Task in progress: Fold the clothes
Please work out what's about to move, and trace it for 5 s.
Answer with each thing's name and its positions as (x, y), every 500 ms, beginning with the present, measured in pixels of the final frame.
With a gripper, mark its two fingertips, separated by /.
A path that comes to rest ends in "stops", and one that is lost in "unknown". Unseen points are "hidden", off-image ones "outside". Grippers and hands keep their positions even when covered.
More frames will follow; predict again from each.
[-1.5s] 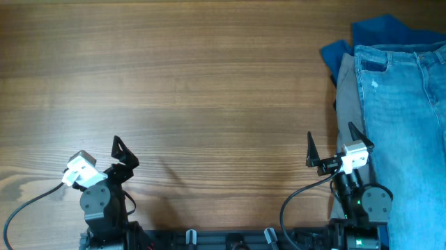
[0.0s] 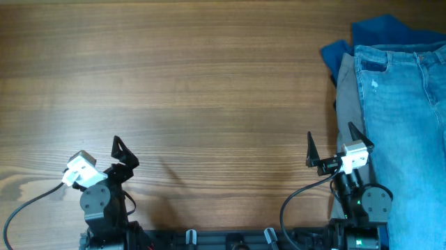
light blue jeans: (408, 142) (408, 142) (408, 142) (408, 142) (408, 142) (408, 142) (408, 142) (408, 142) (412, 134) (362, 140) (280, 167)
robot's left gripper: (88, 157)/(116, 137) (88, 157)/(116, 137) (88, 157)/(116, 137) (88, 157)/(116, 137) (81, 159)/(108, 137) (101, 137)/(134, 129) (88, 120)/(124, 106) (94, 112)/(129, 97) (99, 111)/(133, 97) (77, 94)/(119, 84) (95, 104)/(123, 98)
robot's right gripper: (310, 133)/(349, 125) (310, 133)/(349, 125) (310, 133)/(349, 125) (310, 133)/(349, 125) (311, 133)/(352, 125) (286, 151)/(320, 128) (318, 101)/(355, 99) (350, 63)/(373, 74) (370, 76)/(370, 76) (274, 45)/(275, 44) (254, 89)/(266, 84)

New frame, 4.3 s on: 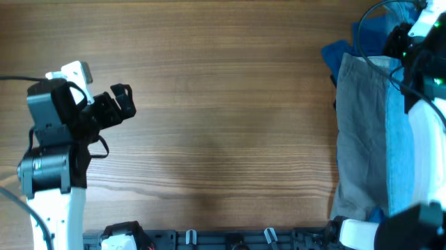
light blue jeans: (417, 122) (280, 168) (279, 167) (261, 158) (192, 141) (159, 144) (157, 140) (157, 138) (158, 135) (159, 133) (159, 130)
robot's left gripper: (92, 100)/(129, 88) (63, 100)/(108, 89) (135, 106)/(151, 105) (197, 106)/(197, 106) (48, 100)/(49, 99) (150, 97)/(151, 97) (100, 72)/(106, 70) (82, 78)/(103, 72) (81, 80)/(105, 73) (35, 112)/(59, 94) (29, 116)/(59, 92)
robot's right gripper: (404, 22)/(405, 23) (197, 106)/(222, 86) (265, 93)/(275, 92) (309, 84)/(321, 87) (304, 80)/(319, 84) (298, 85)/(314, 89) (281, 72)/(297, 75) (289, 52)/(307, 57) (306, 33)/(307, 34) (325, 68)/(333, 72) (287, 147)/(289, 149)

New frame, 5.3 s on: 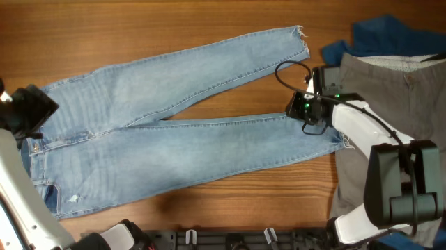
light blue jeans: (159, 125) (159, 125) (159, 125) (159, 125) (159, 125) (159, 125) (159, 123) (156, 110) (147, 115) (140, 118) (139, 117)
robot's left gripper: (22, 133)/(50, 105) (40, 203)/(41, 200) (49, 217)/(49, 200) (38, 227)/(38, 209) (33, 214)/(33, 214) (30, 211)/(30, 211) (28, 210)/(28, 209) outside outside outside (12, 169)/(22, 146)
robot's right gripper: (289, 107)/(298, 110) (297, 118)/(314, 123) (309, 117)/(327, 126) (311, 116)/(332, 126) (318, 121)/(338, 133) (322, 138)/(333, 144) (315, 154)/(315, 155) (343, 84)/(344, 84) (293, 48)/(294, 48) (267, 46)/(289, 52) (272, 60)/(300, 65)

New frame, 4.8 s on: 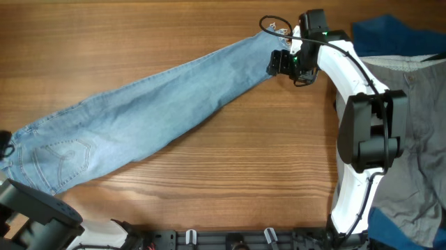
light blue jeans: (139, 117) (139, 117) (147, 120) (153, 122) (151, 121) (148, 116) (147, 115) (147, 115) (156, 114) (216, 94) (209, 96)
robot's left gripper: outside (60, 162)/(69, 146) (53, 146)/(67, 129) (67, 140)/(74, 124) (68, 129)/(68, 129) (72, 118)/(79, 103) (65, 148)/(71, 139) (57, 143)/(65, 128) (61, 116)/(75, 100) (62, 120)/(76, 102) (63, 121)/(77, 103)
robot's right gripper: (270, 69)/(294, 74) (272, 36)/(298, 39) (300, 76)/(303, 77) (297, 63)/(313, 64) (294, 66)/(310, 66) (293, 66)/(311, 66) (285, 90)/(288, 91) (304, 86)/(327, 93) (293, 87)/(293, 87) (323, 18)/(323, 18) (189, 46)/(189, 46)

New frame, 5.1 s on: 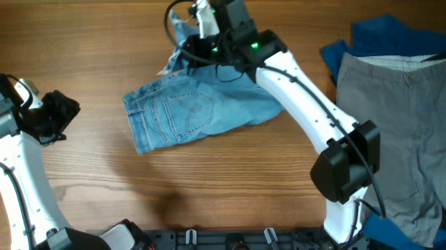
light blue jeans: (203, 97) (203, 101) (203, 103) (203, 103) (188, 100) (160, 95) (179, 102) (200, 104) (203, 102) (205, 103) (217, 110)
robot's left gripper: (63, 121)/(77, 103) (63, 122)/(78, 104) (130, 106)/(140, 101) (120, 128)/(146, 113) (157, 123)/(159, 122) (123, 88)/(125, 88) (122, 103)/(124, 102) (185, 89)/(188, 89) (190, 95)/(222, 90) (182, 111)/(183, 110) (150, 104)/(165, 96)
robot's right gripper: (180, 52)/(180, 52) (140, 97)/(154, 90) (276, 63)/(283, 64) (212, 112)/(212, 112) (213, 113)/(213, 113) (214, 99)/(215, 100) (226, 110)/(226, 110) (223, 114)/(224, 115) (260, 67)/(270, 70) (228, 77)/(230, 77) (234, 112)/(239, 113)

